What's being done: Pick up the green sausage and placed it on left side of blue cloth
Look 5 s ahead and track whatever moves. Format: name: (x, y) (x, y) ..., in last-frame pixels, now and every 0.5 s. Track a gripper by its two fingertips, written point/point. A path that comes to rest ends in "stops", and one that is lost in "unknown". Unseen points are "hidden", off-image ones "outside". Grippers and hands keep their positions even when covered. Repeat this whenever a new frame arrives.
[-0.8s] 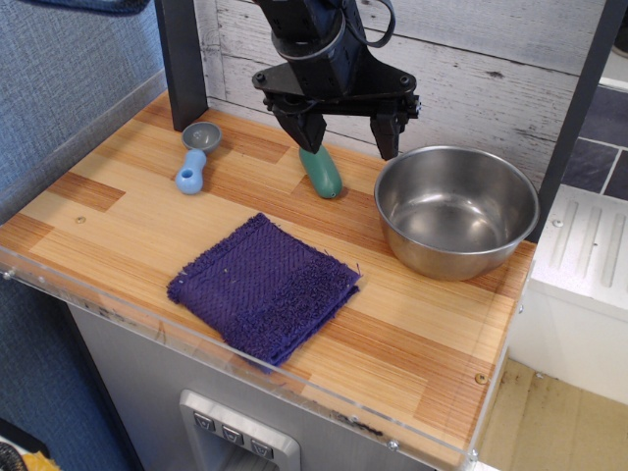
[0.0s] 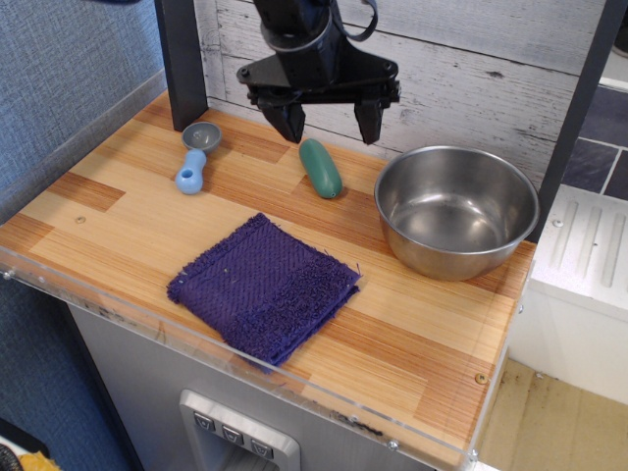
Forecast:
green sausage: (320, 169) (320, 169) (320, 169) (320, 169) (311, 169) (304, 168) (299, 150) (244, 137) (159, 146) (94, 173) (89, 195)
black robot gripper: (295, 142)/(370, 144) (296, 131)/(369, 134) (303, 154)/(372, 153) (291, 175)/(357, 172) (281, 193)/(337, 191) (280, 199)/(324, 199) (279, 182)/(317, 181) (225, 172)/(268, 168) (142, 184)/(190, 175) (80, 213)/(129, 199) (77, 233)/(123, 218)

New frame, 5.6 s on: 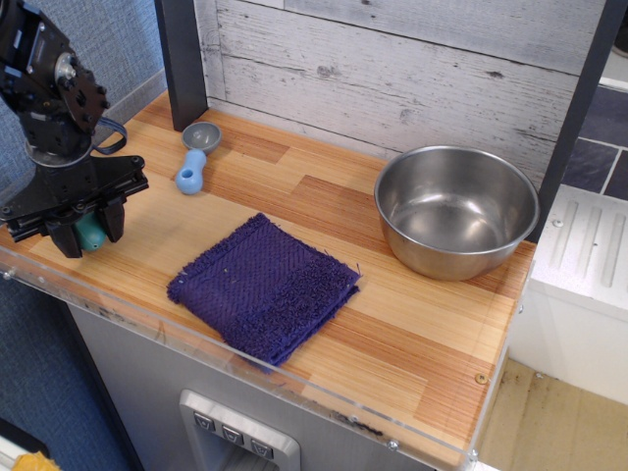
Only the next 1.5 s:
black robot gripper: (75, 257)/(116, 241) (68, 221)/(123, 206) (62, 185)/(130, 170) (55, 149)/(137, 134)

